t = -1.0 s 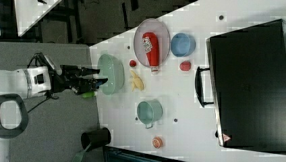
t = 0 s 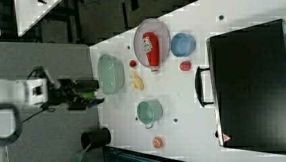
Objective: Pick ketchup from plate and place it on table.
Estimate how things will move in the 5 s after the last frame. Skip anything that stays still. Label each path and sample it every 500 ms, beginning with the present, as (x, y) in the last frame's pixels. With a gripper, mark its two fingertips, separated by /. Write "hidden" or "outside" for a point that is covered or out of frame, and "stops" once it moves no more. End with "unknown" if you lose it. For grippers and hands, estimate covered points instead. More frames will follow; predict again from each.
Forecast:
red ketchup bottle: (151, 51) (151, 51) (151, 51) (152, 50) (152, 49) (152, 48) (149, 45) (126, 47) (110, 53) (135, 74) (159, 90)
black robot gripper: (104, 100)/(94, 87) (126, 84)/(118, 76) (147, 67)/(141, 64) (155, 60)/(149, 59) (159, 55)/(153, 55) (161, 51)/(156, 51) (158, 48)/(153, 49) (137, 51)/(132, 52) (122, 58)/(117, 58) (145, 81)/(139, 79) (167, 97)/(161, 92)

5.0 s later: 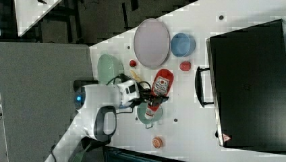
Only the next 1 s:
red ketchup bottle: (160, 91) (164, 93) (167, 95)
black robot gripper: (169, 98)/(162, 93) (168, 97)/(159, 90) (168, 96)/(156, 88)

